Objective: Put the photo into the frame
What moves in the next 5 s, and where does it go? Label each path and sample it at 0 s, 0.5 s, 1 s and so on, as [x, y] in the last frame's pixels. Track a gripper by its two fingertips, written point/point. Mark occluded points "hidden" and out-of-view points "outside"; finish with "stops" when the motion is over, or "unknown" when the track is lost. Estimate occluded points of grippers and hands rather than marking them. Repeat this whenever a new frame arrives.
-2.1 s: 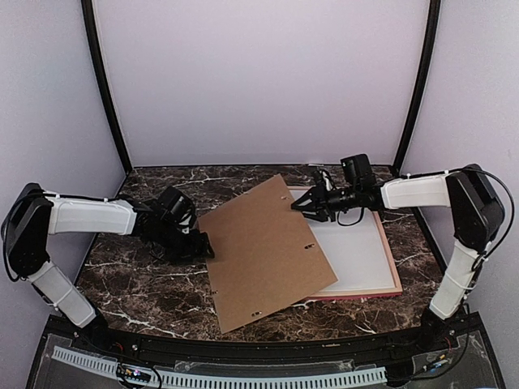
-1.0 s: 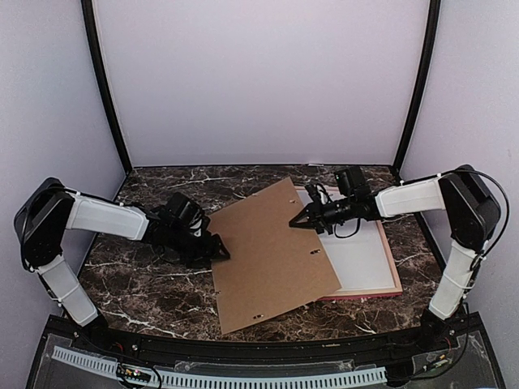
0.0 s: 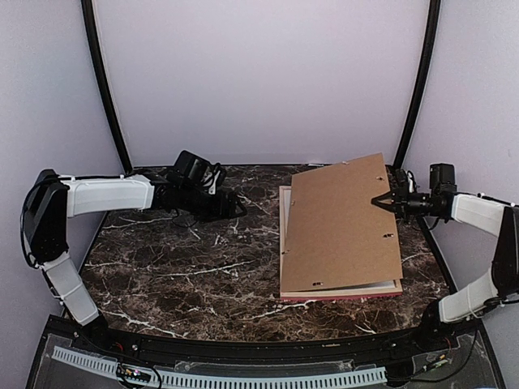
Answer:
brown backing board: [337, 224] [340, 225] [338, 223] [336, 221] [322, 224] [301, 229] [296, 229] [299, 225] [302, 225] [303, 226] [306, 222]
wooden picture frame: [332, 237] [332, 237] [332, 237] [332, 237] [320, 240] [301, 244] [296, 244] [299, 242] stops
white photo sheet: [332, 237] [332, 237] [332, 237] [332, 237] [320, 239] [301, 243] [296, 244] [299, 241] stops
robot's left gripper: [225, 217]/[246, 213] [232, 224]/[253, 221] [237, 225]/[257, 222] [237, 228]/[257, 225] [238, 228]/[257, 225] [235, 230]/[255, 226] [214, 232]/[235, 226] [213, 231]/[234, 226] [220, 233]/[241, 229] [241, 239]/[257, 237] [244, 238]/[252, 237]
robot's right gripper: [372, 202]/[372, 202] [374, 205]/[374, 206] [371, 199]/[371, 199] [369, 200]/[369, 201] [362, 203]/[362, 203] [339, 211]/[339, 211] [325, 208]/[325, 209] [330, 204]/[330, 205] [332, 202]/[332, 203] stops

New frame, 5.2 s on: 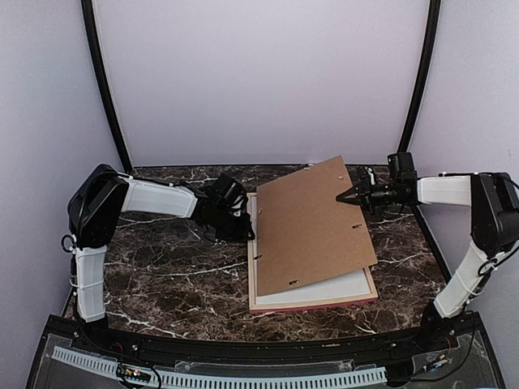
brown backing board: [307, 220] [306, 221] [305, 227] [305, 232] stops
robot's left gripper: [245, 238]/[252, 237] [245, 238]/[251, 237] [241, 237]/[250, 236] [240, 237]/[250, 236] [239, 236]/[251, 235] [235, 236]/[251, 234] [249, 237]/[267, 236] [256, 252]/[274, 251] [255, 260]/[274, 260] [255, 263]/[274, 263] [256, 268]/[274, 268]
robot's right gripper: [337, 199]/[337, 200] [338, 200]/[338, 200] [338, 211]/[338, 211] [336, 210]/[336, 210] [335, 213]/[336, 213] stops

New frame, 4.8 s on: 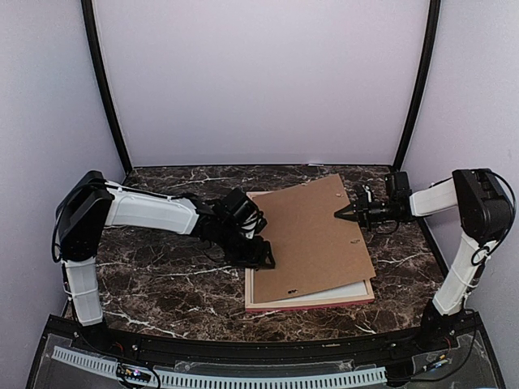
robot's left gripper: [256, 267]/[274, 266] [255, 269]/[274, 268] [251, 262]/[271, 261] [236, 249]/[256, 247] [231, 249]/[252, 247] [232, 250]/[252, 247] [234, 252]/[254, 249] [235, 251]/[255, 248] [239, 249]/[258, 246] [247, 245]/[267, 243] [261, 248]/[281, 247]
robot's right gripper: [335, 216]/[336, 216] [336, 216]/[336, 216] [335, 218]/[335, 218] [334, 217]/[334, 217] [334, 214]/[334, 215] [334, 214]/[334, 215] [328, 220]/[330, 224] [323, 222]/[330, 232] [321, 218]/[336, 230] [322, 220]/[340, 231] [321, 223]/[341, 231]

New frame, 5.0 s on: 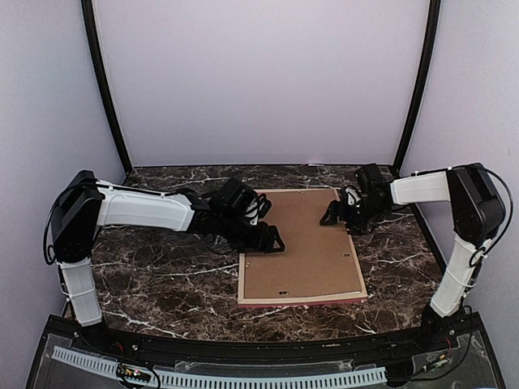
brown backing board: [297, 238] [298, 239] [298, 239] [298, 240] [298, 240] [297, 240] [296, 241] [289, 246] [279, 252] stops
wooden picture frame: [297, 240] [298, 241] [298, 241] [298, 241] [298, 241] [297, 241] [296, 241] [289, 247] [279, 253] stops
robot's left gripper: [264, 250]/[283, 249] [270, 258]/[289, 258] [268, 261]/[287, 260] [268, 262]/[286, 261] [266, 261]/[286, 260] [255, 245]/[276, 245] [222, 232]/[244, 233] [208, 220]/[229, 221] [214, 223]/[236, 226] [217, 226]/[234, 229] [219, 227]/[230, 230]
robot's right gripper: [321, 223]/[341, 231] [323, 224]/[344, 232] [325, 224]/[346, 231] [329, 222]/[351, 227] [335, 223]/[356, 227] [341, 232]/[352, 234] [345, 235]/[350, 236] [337, 240]/[341, 240] [329, 243]/[333, 243] stops

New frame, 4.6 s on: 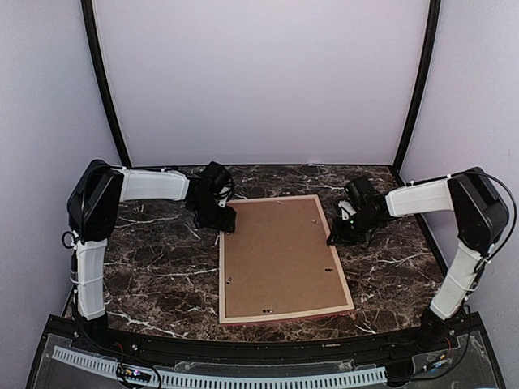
robot's left gripper: [218, 227]/[233, 230] [219, 227]/[229, 229] [219, 226]/[229, 228] [219, 227]/[232, 230] [218, 228]/[229, 231] [218, 228]/[227, 231] [217, 228]/[227, 232] [213, 223]/[231, 230] [204, 229]/[226, 236] [210, 266]/[232, 277] [213, 273]/[229, 281]

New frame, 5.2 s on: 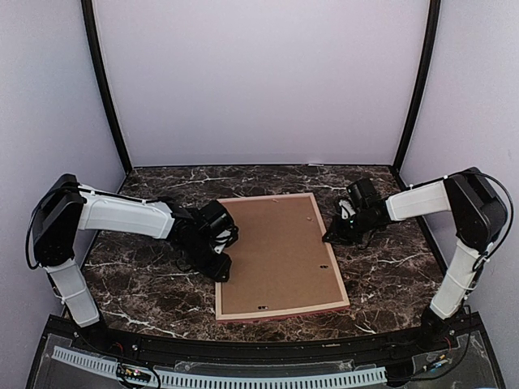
robot's left gripper: [215, 273]/[227, 280] [215, 274]/[224, 278] [215, 271]/[234, 279] [211, 253]/[226, 256] [215, 253]/[224, 254] [213, 252]/[220, 252] stops
robot's right gripper: [324, 240]/[328, 241] [324, 240]/[327, 241] [324, 240]/[327, 241] [325, 240]/[329, 242] [323, 244]/[329, 246] [321, 247]/[335, 252] [318, 264]/[333, 266] [321, 270]/[338, 270] [321, 272]/[338, 270] [320, 269]/[335, 267] [324, 266]/[332, 266]

